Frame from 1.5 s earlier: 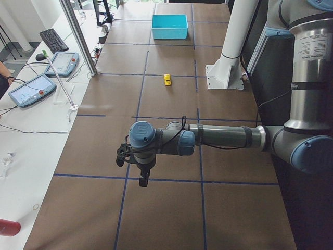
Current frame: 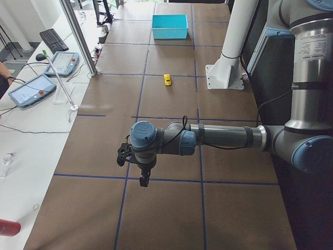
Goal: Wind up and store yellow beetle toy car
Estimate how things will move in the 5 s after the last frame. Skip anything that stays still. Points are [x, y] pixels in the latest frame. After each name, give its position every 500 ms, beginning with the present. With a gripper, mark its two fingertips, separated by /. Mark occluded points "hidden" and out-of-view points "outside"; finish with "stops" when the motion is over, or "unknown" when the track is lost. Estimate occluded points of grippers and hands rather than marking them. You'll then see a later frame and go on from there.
robot's left gripper: [147, 183]/[151, 164] [145, 171]/[150, 153] [148, 134]/[156, 120] [144, 106]/[156, 98] [152, 90]/[165, 87] [160, 82]/[174, 81] [164, 81]/[177, 80] [162, 76]/[174, 76] [160, 76]/[172, 76] [160, 77]/[172, 77] [162, 78]/[174, 77]

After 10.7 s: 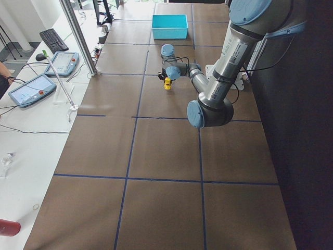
yellow beetle toy car: [168, 83] [167, 89] [166, 96] [166, 103] [167, 101] [169, 70] [170, 45] [170, 44] stops
robot's left gripper: [165, 82]/[171, 82] [166, 87]/[171, 87] [164, 93]/[170, 93] [164, 103]/[170, 104] [161, 109]/[173, 110] [160, 109]/[173, 110] [158, 105]/[172, 102] [160, 101]/[173, 95] [153, 107]/[165, 98] [149, 124]/[158, 111] [145, 143]/[152, 129]

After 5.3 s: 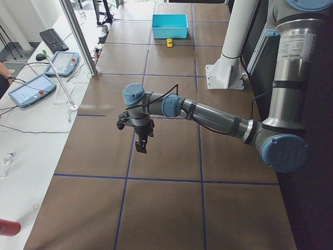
robot's left gripper: [145, 153]/[152, 138] [147, 175]/[152, 158] [154, 186]/[157, 168] [156, 184]/[158, 165] stops
robot's right gripper: outside [166, 0]/outside [168, 7]/[161, 6] [171, 13]/[163, 13] [174, 22]/[164, 21] [177, 30]/[167, 28] [176, 30]/[166, 30] [174, 33]/[164, 33] [175, 37]/[165, 37] [176, 38]/[167, 39] [176, 40]/[167, 40]

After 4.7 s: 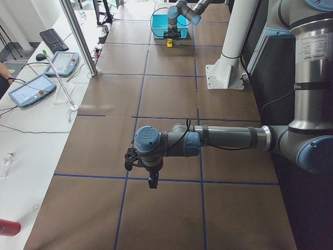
yellow beetle toy car: [170, 43] [170, 43] [170, 40] [168, 31] [166, 21] [167, 21] [168, 21] [169, 21] hidden hidden hidden
robot's right gripper: [176, 39]/[167, 40] [175, 41]/[167, 41] [172, 41]/[167, 42] [169, 33]/[164, 34] [168, 21]/[163, 21] [171, 17]/[166, 17] [172, 20]/[167, 20] [172, 21]/[167, 21] [174, 21]/[167, 22] [174, 20]/[165, 21] [168, 12]/[159, 11]

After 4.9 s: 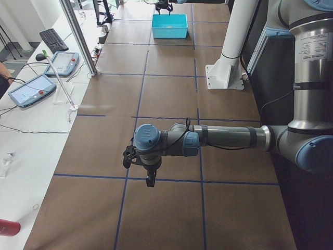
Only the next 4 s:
robot's right gripper: [169, 14]/[160, 13] [167, 2]/outside outside outside stops

